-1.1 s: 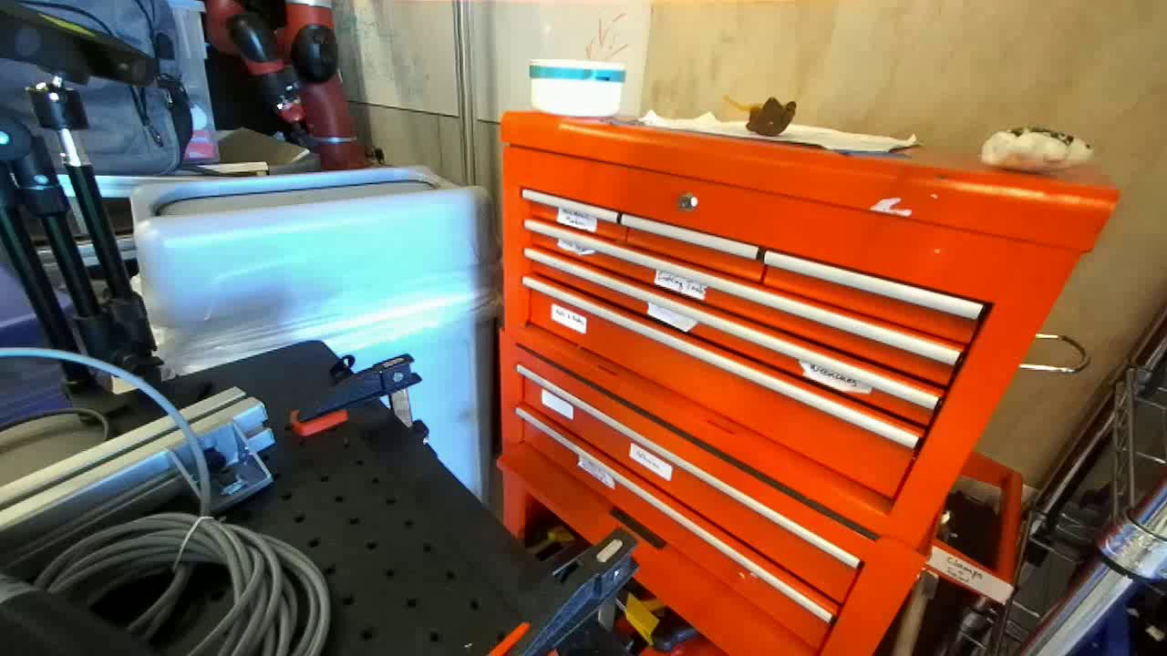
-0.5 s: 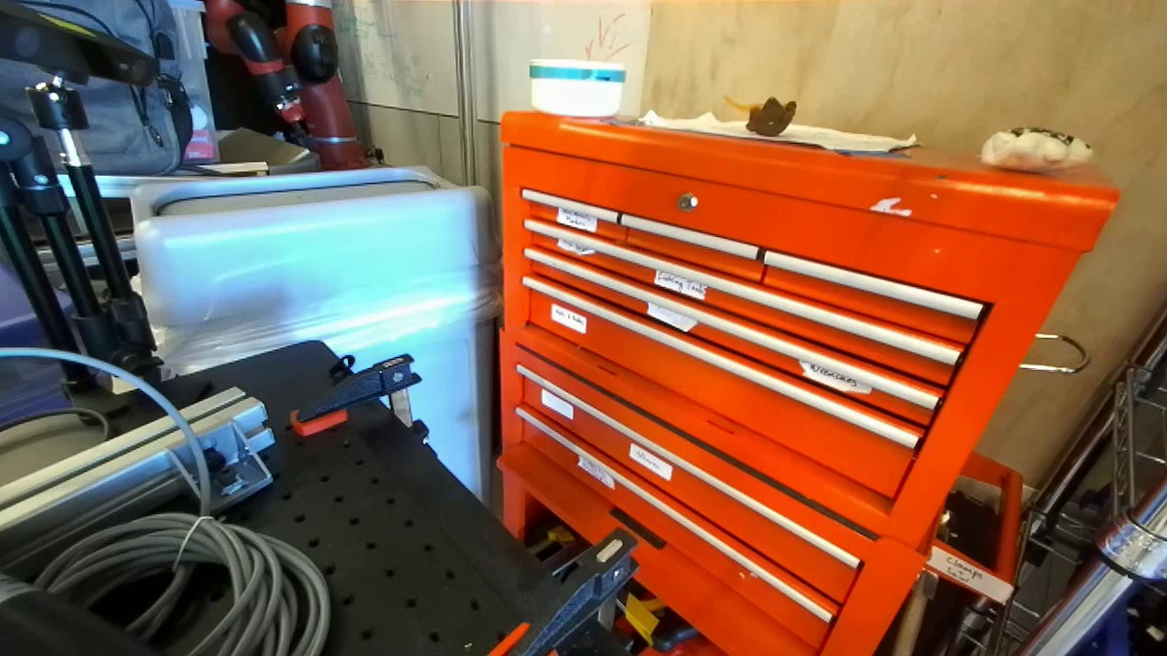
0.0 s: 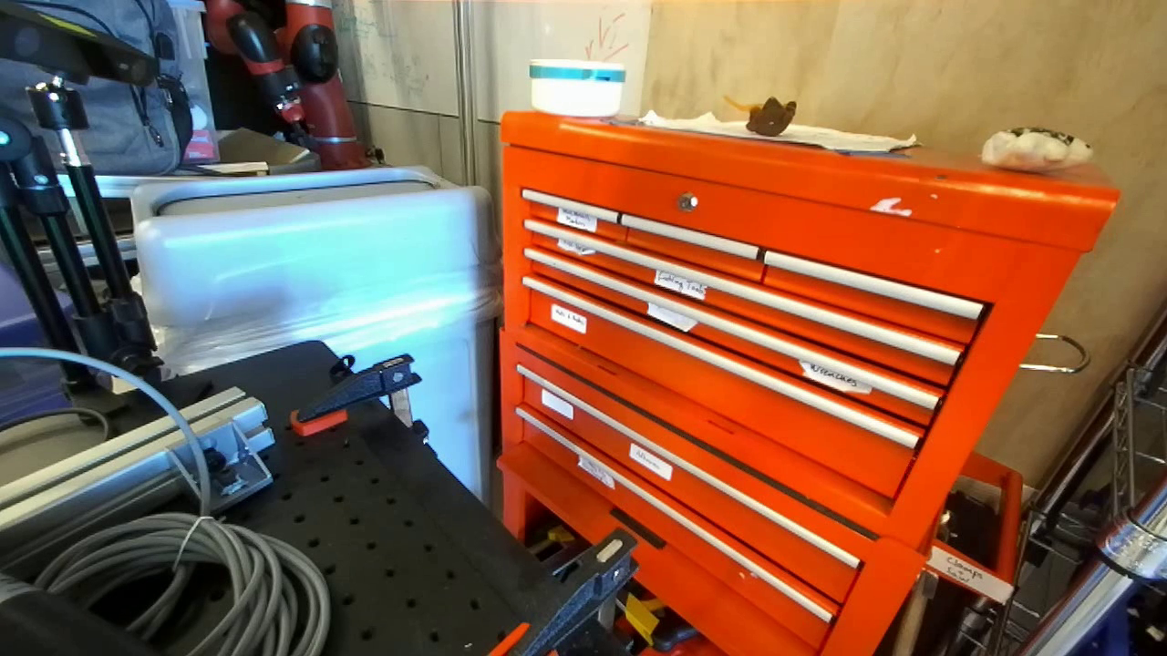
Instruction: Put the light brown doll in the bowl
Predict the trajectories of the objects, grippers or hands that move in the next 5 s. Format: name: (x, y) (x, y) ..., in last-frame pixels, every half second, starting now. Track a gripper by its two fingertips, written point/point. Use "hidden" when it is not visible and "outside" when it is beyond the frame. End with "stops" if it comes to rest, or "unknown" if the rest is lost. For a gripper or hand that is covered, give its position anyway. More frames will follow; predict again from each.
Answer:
light brown plush doll: (1036, 149) (1036, 149) (1036, 149) (1036, 149) (1040, 145) (1028, 137) (939, 41) hidden hidden hidden (563, 60)
black two-finger gripper: outside (892, 26)/(1059, 38) (934, 62)/(1093, 72) (979, 101)/(1129, 108) (988, 158)/(1098, 166) (1007, 154)/(1050, 158) (928, 59)/(956, 63) outside outside outside (556, 60)/(580, 62)

